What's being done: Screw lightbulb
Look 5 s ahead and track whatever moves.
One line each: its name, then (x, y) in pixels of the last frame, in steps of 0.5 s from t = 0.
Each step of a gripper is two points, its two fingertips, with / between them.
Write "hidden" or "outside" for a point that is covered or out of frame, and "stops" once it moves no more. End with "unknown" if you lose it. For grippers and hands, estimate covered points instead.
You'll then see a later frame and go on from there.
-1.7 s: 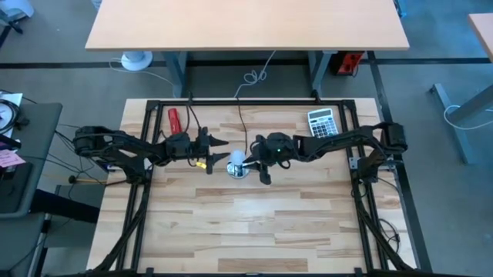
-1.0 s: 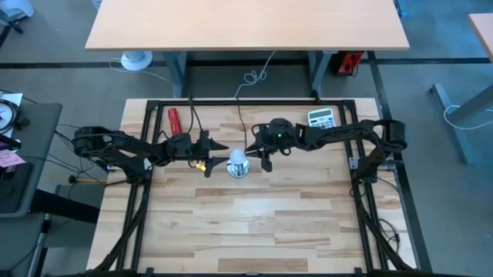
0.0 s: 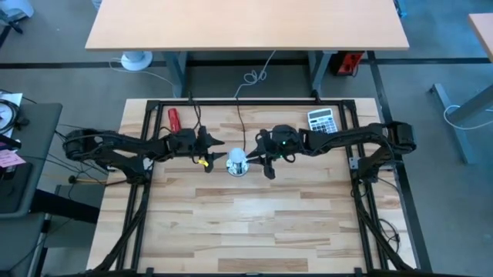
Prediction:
left gripper: (225, 142)/(227, 153) (227, 143)/(229, 154) (229, 139)/(231, 151) (229, 138)/(230, 148) (221, 144)/(223, 155) (223, 151)/(223, 162) (223, 153)/(224, 162) (224, 156)/(225, 162) (225, 160)/(225, 163) (225, 162)/(225, 164) (224, 157)/(224, 158)
right gripper: (246, 157)/(246, 162) (242, 147)/(242, 152) (242, 150)/(242, 154) (242, 152)/(243, 156) (249, 149)/(249, 154) (243, 148)/(243, 152) (242, 153)/(242, 157) (241, 158)/(241, 163) (240, 163)/(240, 167) (240, 164)/(240, 169) (240, 157)/(240, 162)

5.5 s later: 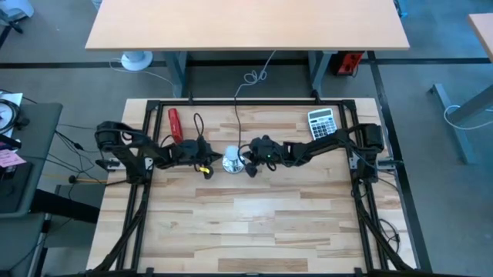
white light bulb: (232, 153) (233, 153) (235, 167) (238, 184) (242, 195) (245, 193) stops
round chrome lamp base with cord: (233, 162) (234, 162) (236, 176) (237, 192) (241, 203) (245, 201) stops
left gripper: (223, 155)/(223, 156) (225, 155)/(225, 157) (228, 166)/(228, 168) (231, 178)/(231, 179) (234, 187)/(234, 189) (233, 189)/(232, 194) (236, 188)/(232, 201) (241, 183)/(238, 199) (241, 180)/(239, 197) (240, 179)/(239, 195) (240, 176)/(239, 193)
right gripper: (241, 154)/(241, 159) (243, 159)/(243, 164) (242, 172)/(243, 177) (244, 187)/(246, 192) (250, 198)/(253, 205) (258, 199)/(260, 208) (258, 191)/(259, 203) (252, 181)/(255, 196) (247, 181)/(251, 195) stops

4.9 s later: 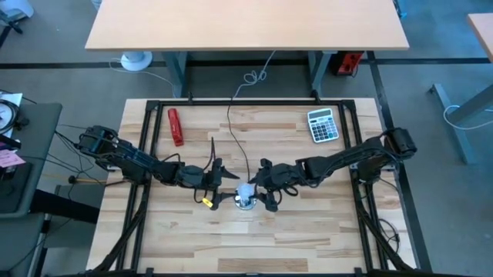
white light bulb: (246, 191) (242, 193) (239, 195) (239, 195) (237, 194) (236, 192) stops
left gripper: (240, 178)/(239, 195) (239, 170)/(239, 186) (236, 166)/(236, 181) (229, 174)/(225, 190) (233, 181)/(227, 196) (236, 184)/(229, 198) (234, 185)/(229, 197) stops
right gripper: (247, 182)/(249, 197) (248, 185)/(248, 199) (249, 188)/(247, 202) (256, 194)/(250, 206) (249, 194)/(242, 206) (243, 190)/(235, 202) (242, 191)/(234, 202) (240, 192)/(236, 204) (240, 190)/(237, 203) (239, 188)/(239, 201) (237, 186)/(239, 198)

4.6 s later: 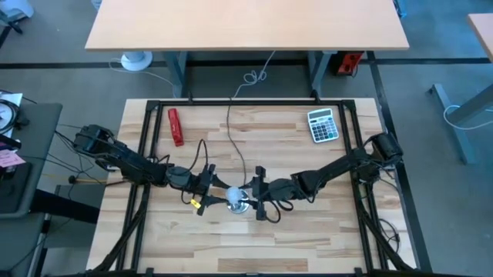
white light bulb: (233, 195) (233, 193) (231, 191) (226, 187) (226, 186) (226, 186) (227, 186) (228, 185) (225, 179) (220, 169) (216, 160)
round chrome lamp base with cord: (238, 202) (236, 201) (234, 199) (230, 195) (230, 194) (230, 194) (230, 194) (230, 193) (227, 187) (222, 178) (219, 169)
left gripper: (232, 188)/(230, 201) (230, 186)/(228, 199) (227, 191)/(224, 203) (222, 199)/(218, 211) (216, 184)/(214, 197) (213, 174)/(213, 187) (218, 176)/(216, 188) (222, 177)/(220, 190) (223, 182)/(220, 194) (221, 189)/(217, 201) (215, 185)/(212, 197)
right gripper: (239, 188)/(239, 201) (237, 186)/(239, 198) (236, 174)/(239, 186) (236, 162)/(236, 172) (242, 160)/(240, 170) (246, 182)/(242, 192) (242, 182)/(238, 192) (238, 182)/(234, 192) (236, 179)/(231, 189) (235, 173)/(231, 183) (235, 173)/(230, 183)

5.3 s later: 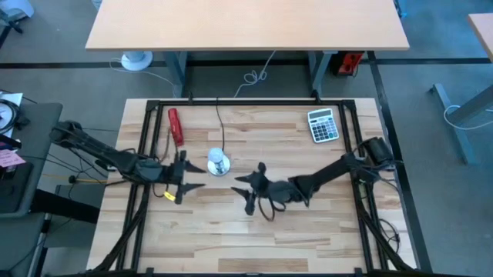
white light bulb: (216, 155) (216, 155) (217, 155) (220, 154) (222, 153) (223, 152) (225, 152) (228, 156) (226, 154) (224, 148) (224, 148)
round chrome lamp base with cord: (219, 165) (219, 165) (219, 164) (221, 163) (224, 162) (225, 161) (227, 163) (229, 166) (228, 161) stops
left gripper: (206, 172)/(206, 185) (202, 157)/(203, 169) (204, 147)/(206, 159) (211, 147)/(212, 159) (216, 151)/(216, 162) (217, 148)/(219, 160) (221, 156)/(222, 167) (228, 180)/(225, 192) (223, 172)/(221, 185) (213, 153)/(215, 166) (207, 145)/(209, 157)
right gripper: (234, 178)/(230, 188) (230, 162)/(226, 170) (232, 158)/(231, 168) (231, 148)/(230, 159) (227, 145)/(224, 158) (227, 145)/(224, 159) (228, 145)/(226, 160) (231, 148)/(233, 163) (232, 151)/(234, 165) (233, 153)/(233, 166) (236, 158)/(235, 170)

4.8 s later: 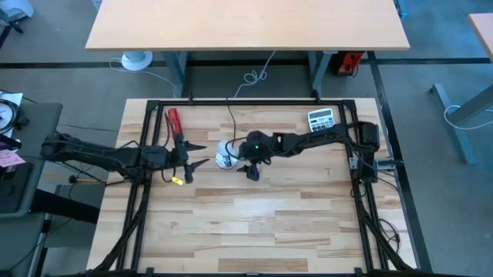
left gripper: (207, 147)/(210, 159) (206, 142)/(207, 154) (210, 141)/(210, 146) (216, 138)/(216, 140) (223, 138)/(223, 139) (225, 142)/(225, 143) (225, 145)/(225, 148) (225, 146)/(225, 148) (224, 146)/(224, 148) (223, 146)/(223, 149) (222, 150)/(222, 153)
right gripper: (236, 158)/(236, 170) (236, 158)/(233, 170) (234, 153)/(233, 159) (233, 152)/(233, 154) (230, 151)/(230, 153) (231, 148)/(231, 150) (232, 148)/(232, 150) (231, 153)/(231, 154) stops

